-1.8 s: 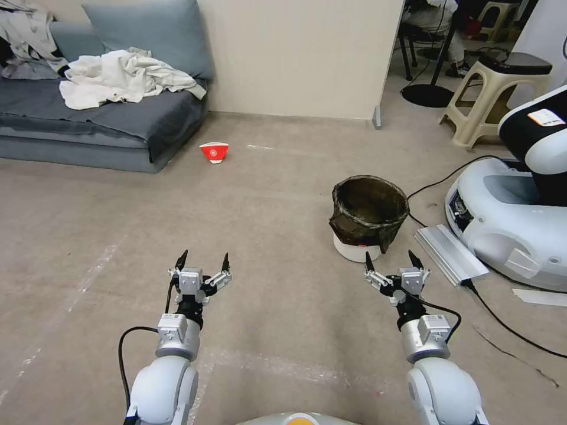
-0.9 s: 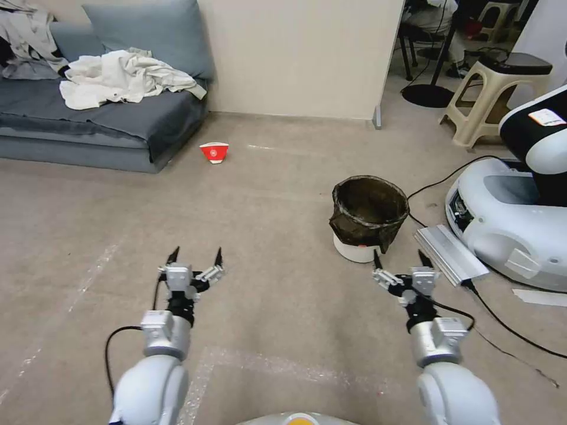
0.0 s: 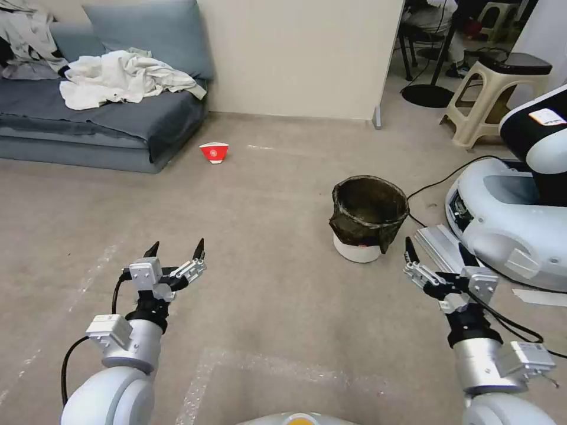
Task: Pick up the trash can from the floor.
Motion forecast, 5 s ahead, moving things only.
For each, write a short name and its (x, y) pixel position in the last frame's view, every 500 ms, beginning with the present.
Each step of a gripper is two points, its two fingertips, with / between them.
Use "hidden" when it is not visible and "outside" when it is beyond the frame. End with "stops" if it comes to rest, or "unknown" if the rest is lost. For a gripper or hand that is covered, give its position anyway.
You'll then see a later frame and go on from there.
white trash can with black liner: (368, 218) (347, 215) (319, 212) (307, 211) (307, 218) (309, 229) (310, 241) (312, 254) (314, 267) (315, 275) (315, 278)
robot's left gripper: (160, 243)/(205, 239) (164, 245)/(207, 242) (164, 246)/(208, 242) (164, 245)/(207, 242) (165, 246)/(208, 242) (166, 247)/(209, 243) (166, 247)/(209, 243) (164, 245)/(208, 242) (164, 245)/(208, 242) (165, 246)/(209, 242) (210, 248)/(248, 248)

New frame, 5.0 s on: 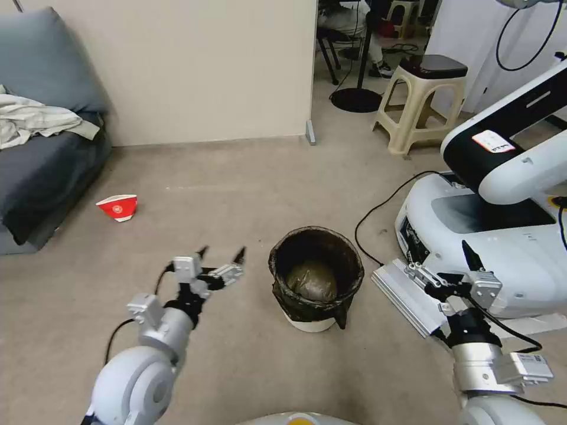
white trash can with black liner: (315, 278) (315, 278) (315, 278) (315, 278) (315, 278) (315, 278) (315, 278) (314, 278) (313, 278) (311, 272) (304, 252)
robot's left gripper: (210, 248)/(248, 248) (252, 255)/(286, 258) (256, 250)/(289, 250) (258, 252)/(291, 254) (263, 254)/(296, 258) (266, 256)/(298, 260) (267, 256)/(298, 260) (268, 258)/(291, 261) (274, 259)/(280, 260) (272, 254)/(272, 254) (264, 233)/(265, 233)
robot's right gripper: (465, 238)/(412, 233) (469, 239)/(415, 233) (471, 240)/(417, 234) (473, 241)/(419, 235) stops

